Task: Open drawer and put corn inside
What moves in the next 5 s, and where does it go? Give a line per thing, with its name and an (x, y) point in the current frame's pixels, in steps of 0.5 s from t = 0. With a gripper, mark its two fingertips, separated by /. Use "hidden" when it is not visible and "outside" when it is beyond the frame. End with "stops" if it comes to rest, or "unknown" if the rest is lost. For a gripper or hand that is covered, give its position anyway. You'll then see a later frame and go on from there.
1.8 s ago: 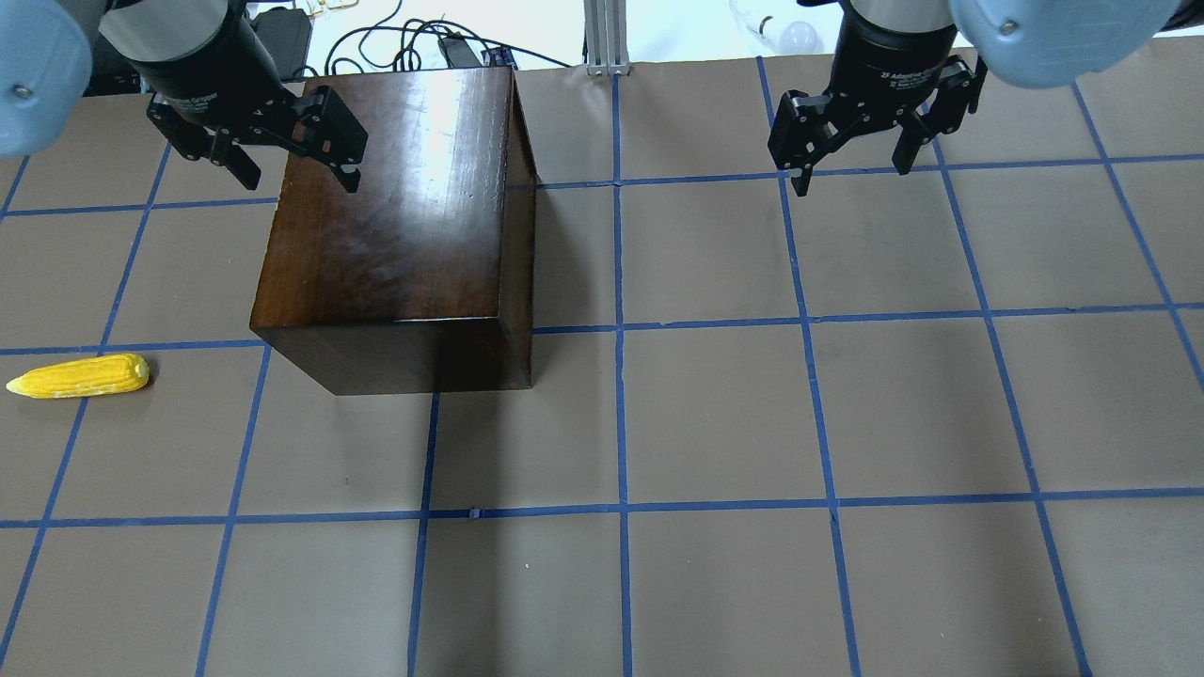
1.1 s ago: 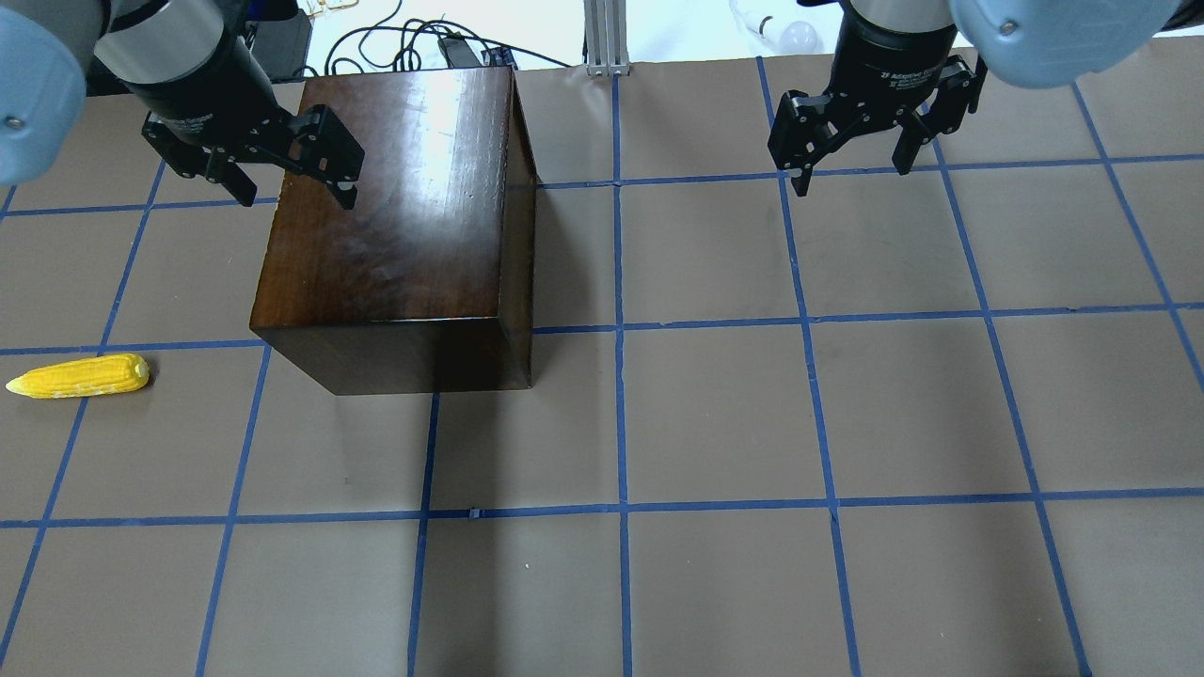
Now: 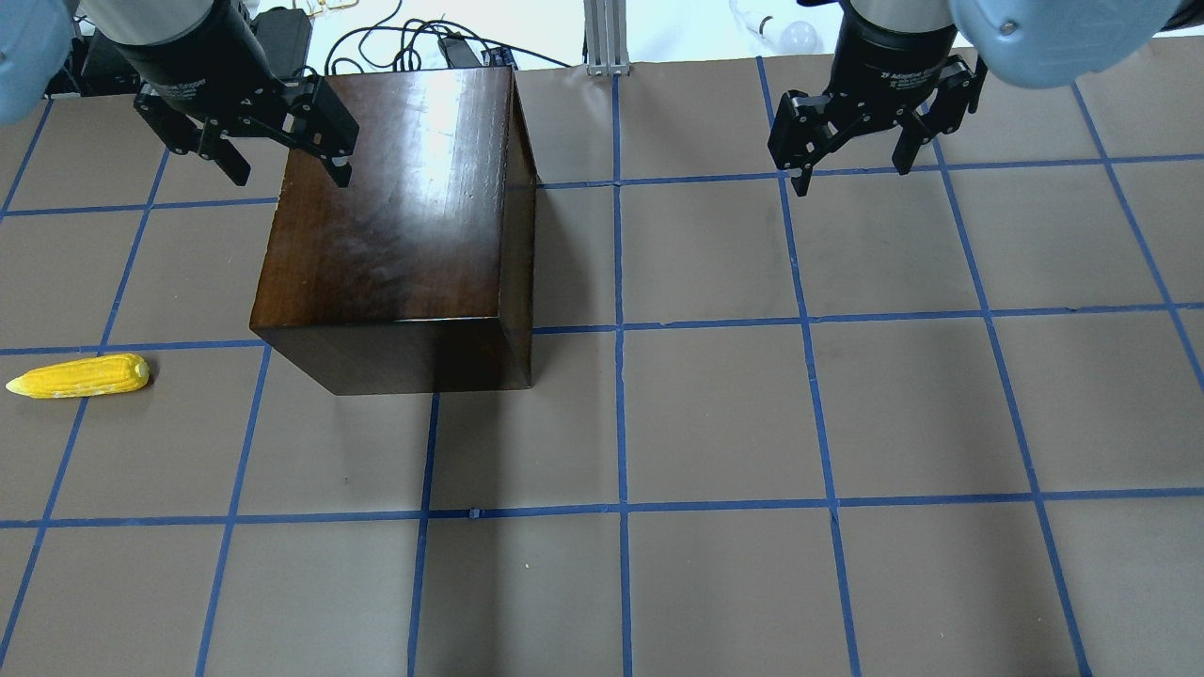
robot's left gripper: (251, 180)/(344, 181) (225, 178)/(317, 181) (163, 189)/(242, 187) (194, 204)/(255, 199) (208, 223)/(263, 215) (227, 224)/(279, 210) (240, 230)/(290, 215) (247, 237)/(296, 222) (249, 241)/(297, 226) (243, 240)/(292, 225) (230, 239)/(281, 225)

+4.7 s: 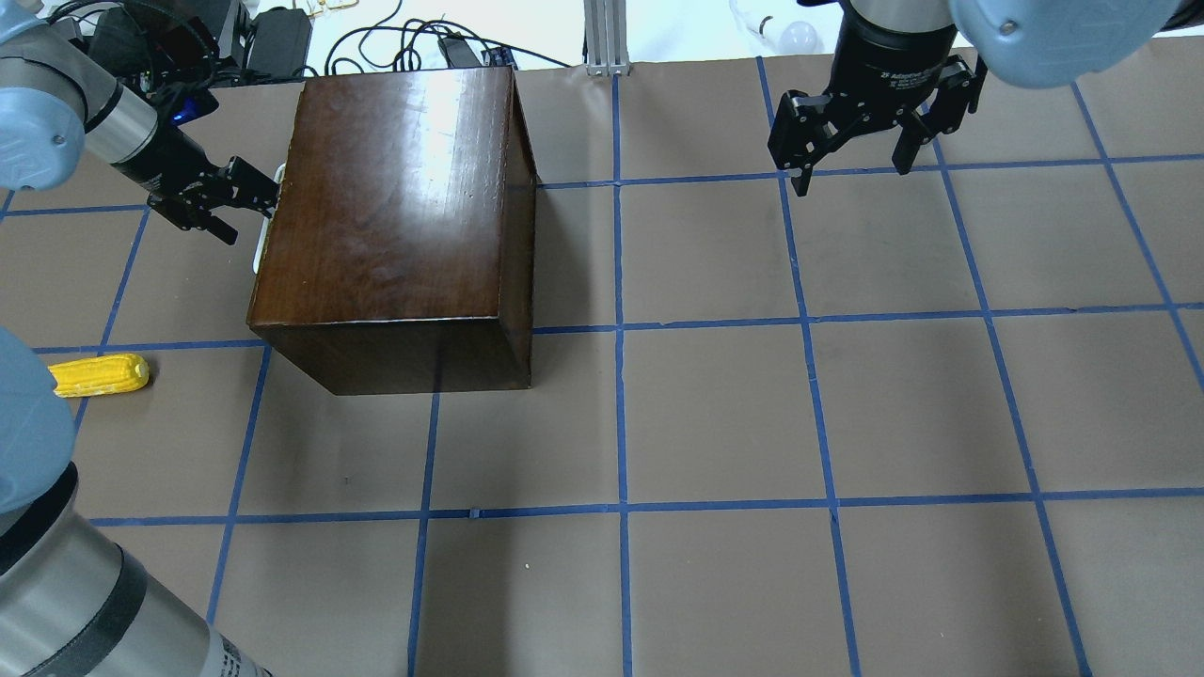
wooden drawer: (376, 226) (358, 227) (340, 227) (322, 229) (314, 229) (296, 231) (286, 231) stops
robot's left gripper: (238, 239)/(288, 224) (224, 238)/(275, 225) (203, 243)/(255, 230) (186, 243)/(238, 231) (175, 241)/(227, 229) (158, 245)/(211, 232) (146, 246)/(198, 232) (138, 245)/(189, 232) (127, 243)/(180, 230) (80, 235)/(138, 233) (22, 257)/(78, 269)

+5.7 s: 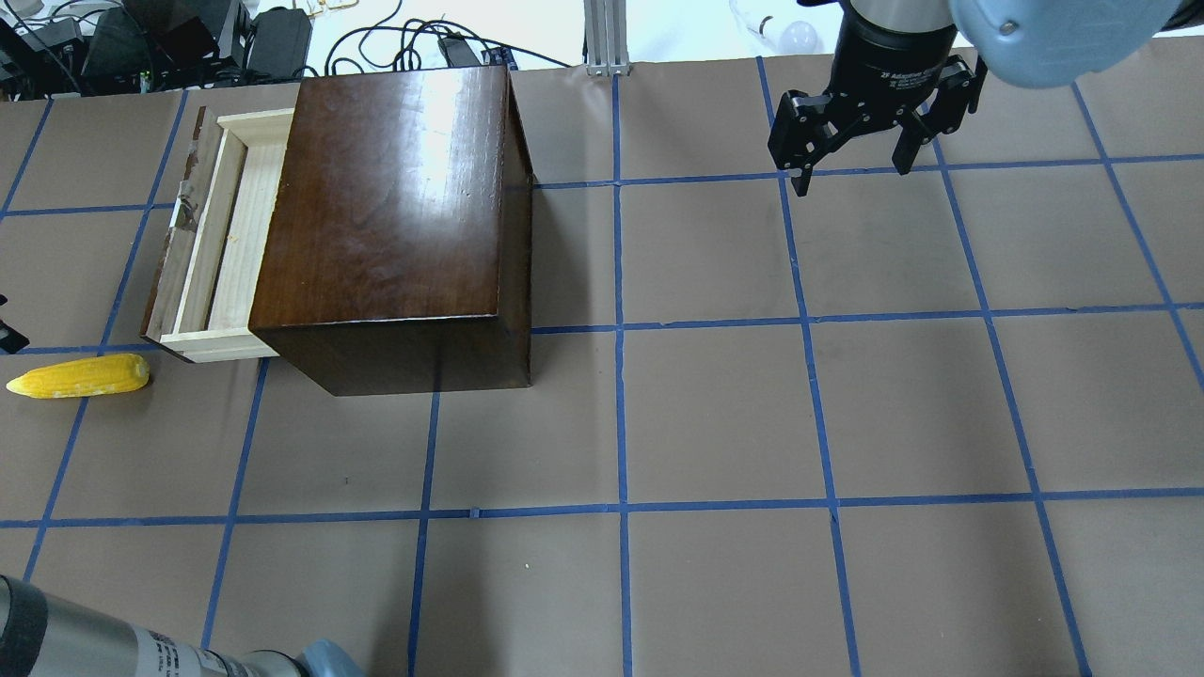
yellow corn cob: (81, 376) (81, 376) (81, 376) (81, 376) (81, 376) (81, 376) (77, 366) (70, 349) (50, 309) (37, 270) (46, 243)
robot's left gripper: (2, 307)/(24, 344) (20, 321)/(26, 374) (56, 333)/(53, 392) (79, 342)/(66, 402) (94, 349)/(77, 407) (102, 355)/(86, 409) (108, 361)/(100, 391) (105, 343)/(101, 369) (65, 303)/(68, 321) (47, 255)/(57, 269) (69, 208)/(85, 216)

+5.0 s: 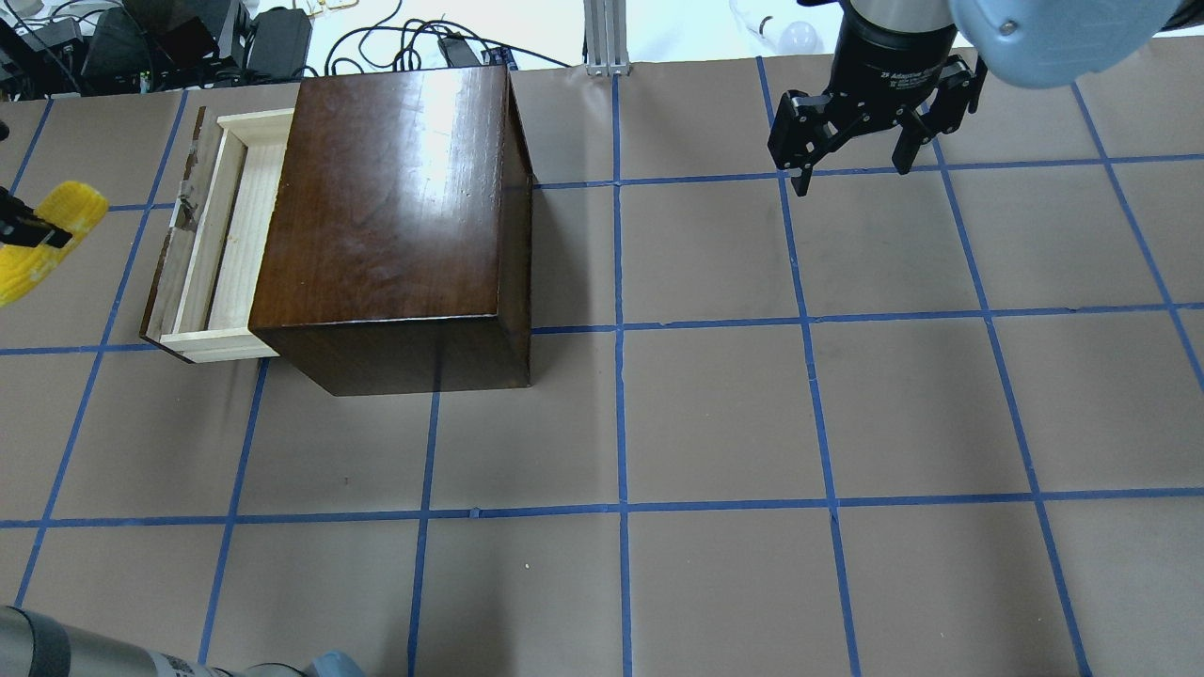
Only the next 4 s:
yellow corn cob: (41, 244) (146, 203) (195, 204) (214, 209) (228, 217) stops
robot's left gripper: (67, 209)/(83, 218) (145, 185)/(164, 186) (191, 188)/(211, 185) (222, 195)/(241, 192) (203, 196)/(250, 191) (181, 184)/(250, 176) (234, 163)/(314, 161) (277, 192)/(368, 194) (264, 220)/(358, 222)

